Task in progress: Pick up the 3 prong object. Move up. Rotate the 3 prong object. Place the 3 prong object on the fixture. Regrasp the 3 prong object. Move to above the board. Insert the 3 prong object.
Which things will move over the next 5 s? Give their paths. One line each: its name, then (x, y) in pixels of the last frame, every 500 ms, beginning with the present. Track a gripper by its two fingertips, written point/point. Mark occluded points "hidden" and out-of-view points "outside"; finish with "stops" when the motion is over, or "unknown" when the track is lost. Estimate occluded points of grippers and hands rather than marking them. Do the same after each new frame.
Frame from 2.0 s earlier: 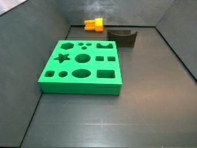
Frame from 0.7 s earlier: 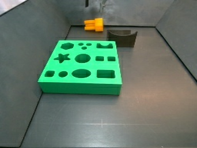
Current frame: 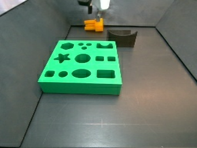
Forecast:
gripper: (98, 22)/(91, 15) (97, 25)/(94, 18) (99, 24)/(100, 17) (102, 27)/(105, 20) (102, 29)/(105, 22) (101, 31)/(104, 24) (99, 33)/(102, 26) (97, 34)/(101, 28) (95, 35)/(101, 28) (97, 33)/(99, 30) (98, 33)/(100, 30)

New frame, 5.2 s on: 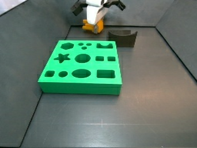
orange three-prong object: (94, 26) (92, 22) (90, 15) (86, 12) (84, 10) (86, 10) (88, 10) (87, 13) (87, 21) (88, 29) (88, 31)
gripper: (97, 32)/(100, 29) (97, 28)/(99, 26) (95, 23)/(97, 20) (87, 18)/(90, 16) (86, 18)/(91, 16) (85, 18)/(92, 16) (84, 17)/(92, 17) (84, 18)/(92, 18) (84, 28)/(92, 28) (85, 35)/(92, 35) (81, 34)/(97, 34)

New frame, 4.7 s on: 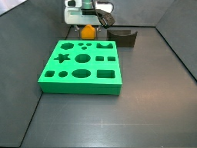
gripper: (82, 37)/(96, 37) (81, 30)/(97, 30) (80, 20)/(97, 20) (79, 19)/(96, 17) (80, 21)/(95, 17) (83, 22)/(93, 16) (86, 22)/(90, 15) (89, 22)/(87, 15) (92, 22)/(84, 15) (94, 21)/(82, 16) (96, 20)/(80, 17)

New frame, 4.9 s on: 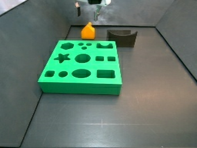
orange three-prong object: (88, 31) (88, 31) (88, 31) (88, 31) (88, 31) (88, 29) (88, 21) (87, 10) (86, 2) (91, 0) (100, 0)
gripper: (96, 20)/(80, 17) (97, 19)/(79, 18) (97, 22)/(79, 21) (96, 30)/(80, 29) (96, 37)/(80, 36) (92, 35)/(85, 35) (92, 27)/(85, 27) (92, 17)/(84, 17) (92, 5)/(83, 5) outside/(88, 0) (107, 1)/(97, 1)

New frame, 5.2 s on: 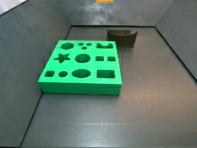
orange three-prong object: (105, 0) (112, 0) (119, 0) (124, 0) (123, 3) (122, 11) (122, 25) (122, 27) stops
gripper: (110, 1)/(101, 2) (118, 2)/(109, 2) (125, 4)/(116, 5) (131, 4)/(121, 5) (131, 4)/(121, 4) (128, 16)/(119, 16) (127, 30)/(119, 30) (128, 31)/(119, 30) (135, 27)/(116, 26) (138, 12)/(117, 12) (142, 1)/outside

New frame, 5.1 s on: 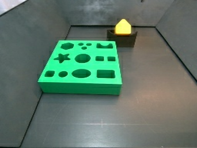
orange three-prong object: (123, 28) (123, 28) (123, 28) (123, 28) (123, 28) (123, 28) (123, 28) (123, 28) (122, 28) (122, 23) (123, 9)
gripper: (142, 1)/outside (142, 2)/outside (140, 2)/outside outside outside outside (134, 9)/(114, 8) (131, 22)/(112, 22) (130, 33)/(112, 33) (126, 27)/(118, 27) (127, 13)/(118, 13)

